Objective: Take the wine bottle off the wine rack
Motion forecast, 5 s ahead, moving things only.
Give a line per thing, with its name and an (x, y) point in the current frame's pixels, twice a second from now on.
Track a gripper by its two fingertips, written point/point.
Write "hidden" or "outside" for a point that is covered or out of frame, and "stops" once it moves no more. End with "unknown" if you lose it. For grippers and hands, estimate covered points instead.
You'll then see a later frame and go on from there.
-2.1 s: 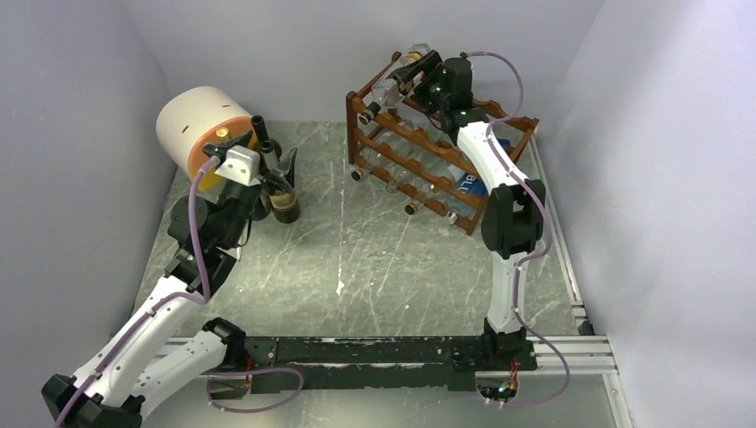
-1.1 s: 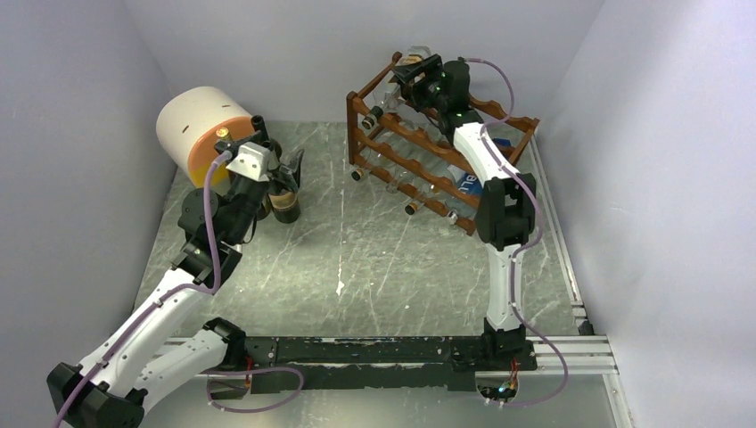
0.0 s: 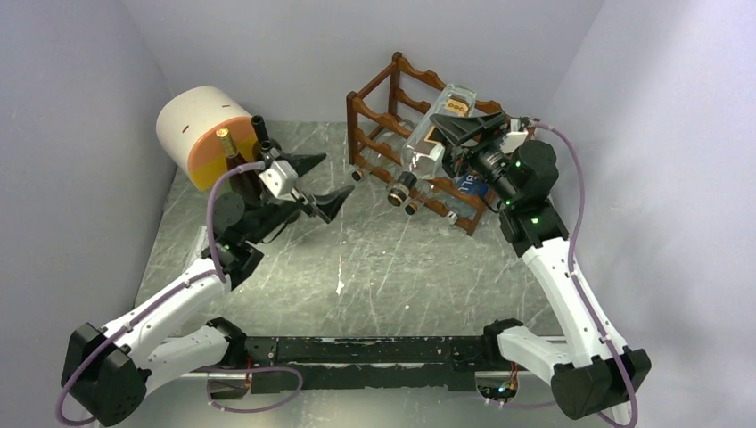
clear square bottle with black cap: (435, 137) (383, 170) (361, 185) (355, 188) (351, 193) (339, 203) (320, 218) (303, 221) (274, 224) (264, 225) (261, 226)
robot's left gripper: (327, 156)/(353, 185) (341, 179)/(361, 219) (349, 192)/(363, 223) (349, 195)/(362, 223) (347, 195)/(354, 207) (336, 182)/(344, 192) (326, 174)/(336, 180) (301, 170)/(312, 172) (248, 173)/(259, 172) (245, 176)/(261, 176) (235, 173)/(273, 173)
robot's right gripper: (432, 117)/(429, 139) (378, 155)/(377, 180) (351, 170)/(351, 197) (344, 174)/(344, 201) (341, 177)/(340, 203) (343, 176)/(341, 211) (346, 183)/(351, 216) (393, 171)/(408, 194) (421, 176)/(442, 197) (440, 173)/(461, 194) (448, 177)/(469, 199)

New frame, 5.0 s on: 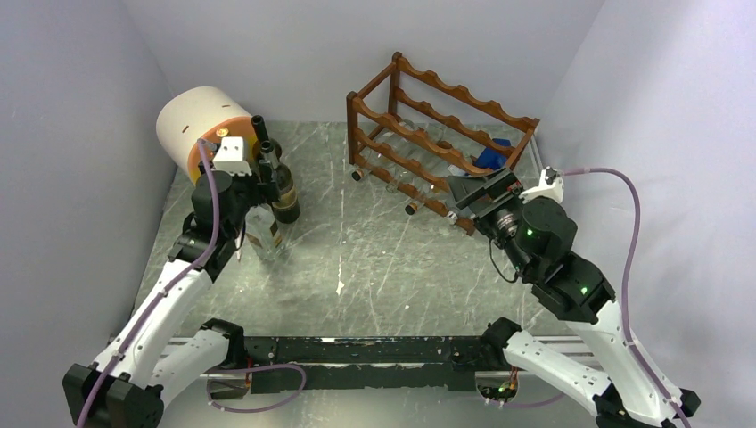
robot's left gripper: (235, 172)/(273, 172) (212, 146)/(255, 148) (251, 121)/(288, 132) (328, 138)/(359, 157) (309, 148)/(341, 171) (298, 147)/(332, 167) (274, 142)/(312, 156) (269, 141)/(306, 153) stops
robot's right gripper: (449, 177)/(470, 199) (447, 177)/(470, 198) (442, 194)/(474, 206) (422, 233)/(458, 235) (404, 230)/(437, 214) (401, 237)/(418, 202) (395, 227)/(395, 193) (389, 209)/(386, 183) (383, 198)/(382, 174) (385, 194)/(385, 175) (388, 188)/(387, 176)

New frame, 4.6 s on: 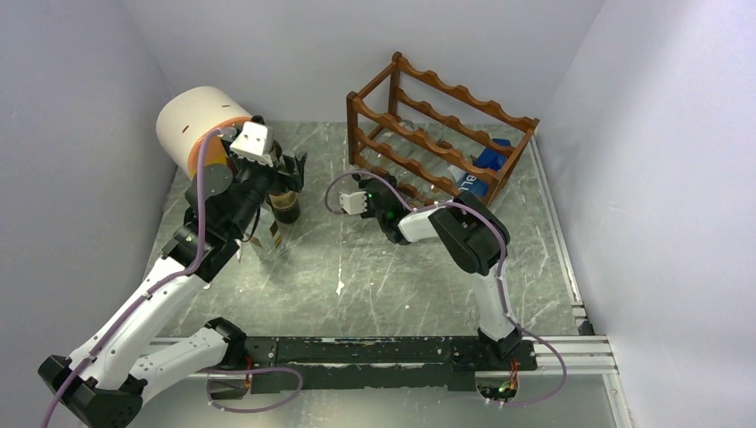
slim clear glass bottle: (416, 161) (416, 161) (408, 168) (391, 184) (374, 197) (358, 204) (344, 200) (324, 192) (302, 183) (295, 179) (292, 179)
robot's left gripper: (267, 141)/(303, 152) (268, 142)/(304, 152) (269, 143)/(305, 153) (268, 143)/(304, 154) (263, 142)/(299, 151) (250, 140)/(288, 149) (224, 140)/(264, 144) (198, 141)/(239, 140) stops
robot's right gripper: (385, 193)/(385, 175) (388, 186)/(387, 177) (383, 188)/(382, 180) (366, 206)/(365, 199) (353, 208)/(355, 200) (351, 203)/(356, 194) (344, 188)/(351, 179) (312, 167)/(321, 159) (292, 181)/(301, 174) (286, 180)/(295, 173) (280, 182)/(300, 168)

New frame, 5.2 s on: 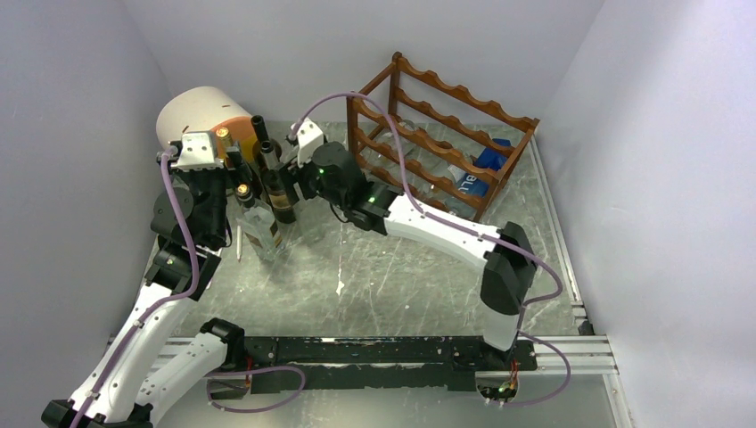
blue square bottle: (480, 176) (480, 176) (480, 176) (480, 176) (480, 176) (480, 176) (480, 176) (479, 177) (472, 183) (464, 193) (459, 199)
robot's right gripper: (279, 181)/(304, 163) (358, 182)/(397, 165) (428, 216)/(459, 224) (438, 217)/(461, 232) (445, 213)/(462, 229) (448, 207)/(461, 224) (447, 207)/(456, 220) (450, 211)/(455, 219) (444, 219)/(449, 226) (436, 233)/(441, 240) (434, 240)/(439, 247)

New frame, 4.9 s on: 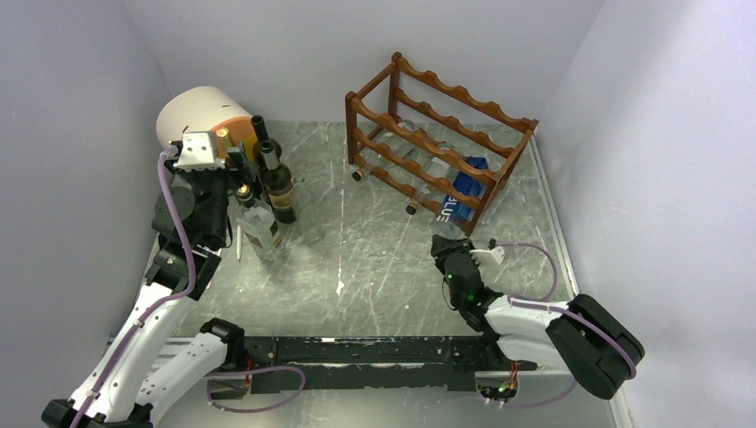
blue square bottle: (459, 199) (459, 199) (458, 200) (458, 200) (458, 200) (458, 200) (458, 200) (458, 200) (454, 207) (436, 230) (399, 251)
robot's right gripper: (436, 237)/(442, 244) (432, 241)/(440, 249) (427, 234)/(446, 247) (428, 223)/(459, 231) (431, 250)/(447, 217) (455, 256)/(451, 224) (452, 240)/(444, 212) (451, 234)/(445, 214) (448, 240)/(442, 221) (423, 265)/(416, 246) (395, 290)/(389, 269)

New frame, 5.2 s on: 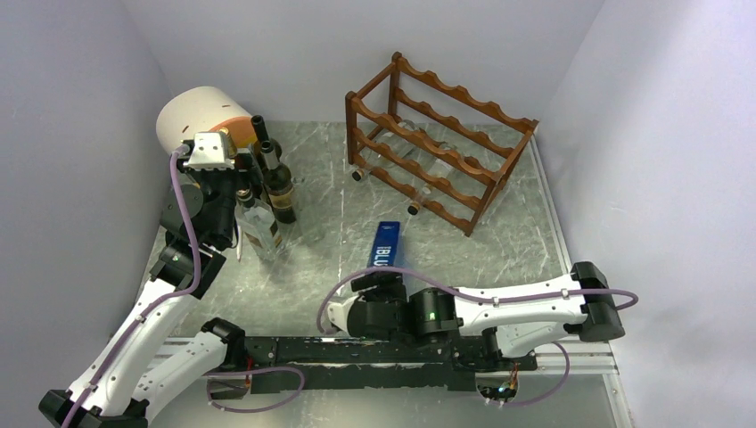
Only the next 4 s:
blue square bottle: (383, 259) (351, 263) (338, 247) (308, 243) (293, 233) stops
robot's left gripper: (210, 144)/(249, 143) (207, 144)/(246, 143) (207, 144)/(247, 143) (207, 144)/(247, 143) (205, 144)/(246, 142) (204, 143)/(245, 142) (202, 144)/(242, 142) (191, 120)/(239, 119) (188, 96)/(237, 94)
robot's right gripper: (383, 290)/(380, 267) (343, 285)/(353, 258) (316, 231)/(336, 212) (288, 224)/(308, 209) (274, 211)/(294, 197) (272, 208)/(293, 195) (265, 206)/(299, 186) (394, 153)/(435, 148) (473, 144)/(520, 147)

